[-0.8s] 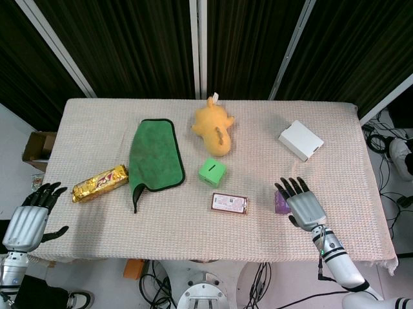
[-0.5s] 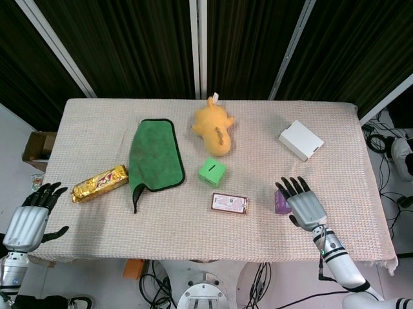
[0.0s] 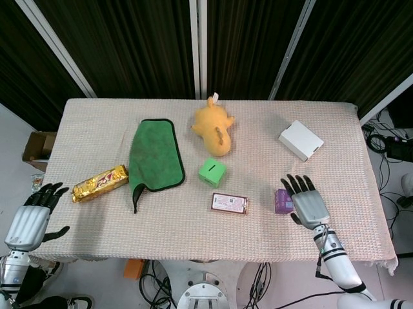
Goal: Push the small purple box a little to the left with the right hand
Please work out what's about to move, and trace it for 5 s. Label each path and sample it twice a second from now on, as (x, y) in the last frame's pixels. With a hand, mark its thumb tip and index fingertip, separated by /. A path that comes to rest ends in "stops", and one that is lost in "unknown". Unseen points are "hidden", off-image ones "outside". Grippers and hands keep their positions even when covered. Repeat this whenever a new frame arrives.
small purple box: (284, 201) (284, 201) (283, 201) (275, 199) (272, 198) (279, 199) (285, 200) (284, 200) (281, 200) (272, 198) (267, 197)
right robot hand: (291, 214)/(281, 179) (287, 212)/(283, 177) (283, 211)/(279, 176) (273, 210)/(269, 175) (272, 209)/(266, 175) (283, 213)/(276, 178) (291, 218)/(281, 180) (286, 215)/(272, 180) (280, 211)/(265, 178) (273, 209)/(264, 174) (269, 207)/(269, 170)

